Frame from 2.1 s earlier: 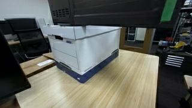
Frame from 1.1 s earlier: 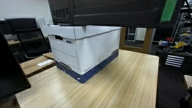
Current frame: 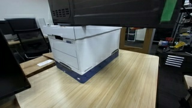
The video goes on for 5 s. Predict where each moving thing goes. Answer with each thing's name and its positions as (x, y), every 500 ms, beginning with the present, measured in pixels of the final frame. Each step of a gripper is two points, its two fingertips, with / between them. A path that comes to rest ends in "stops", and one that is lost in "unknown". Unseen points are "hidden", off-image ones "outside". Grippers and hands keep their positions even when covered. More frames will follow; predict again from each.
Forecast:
red instant noodle bowl: (136, 25) (137, 28) (136, 30) (135, 35) (134, 39) (135, 42) (136, 44) (137, 44) (137, 45) (139, 46) (140, 46)
robot gripper: outside outside (137, 27)/(139, 28) (136, 32)/(138, 32) (135, 36)/(137, 36) (136, 39)/(138, 40) (137, 42)/(139, 43) (138, 43)/(140, 44) (138, 43)/(140, 44) (139, 44)/(141, 46) (139, 45)/(141, 46)

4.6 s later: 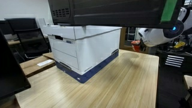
red instant noodle bowl: (139, 46) (140, 46) (142, 47) (143, 48) (144, 49) (145, 51) (145, 51) (144, 51) (145, 52) stops
robot gripper: (139, 45)/(141, 46) (139, 45)/(141, 47) (140, 46)/(142, 47) (140, 47)/(142, 48) (141, 48)/(143, 49) (141, 49)/(143, 50) (141, 49)/(143, 50) (140, 49)/(143, 50) (139, 52)/(146, 52) (137, 54)/(149, 54) (133, 45)/(147, 45)

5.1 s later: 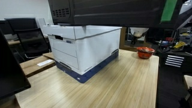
robot gripper: (132, 44)/(146, 44) (131, 36)/(144, 35) outside outside outside outside outside outside outside outside outside

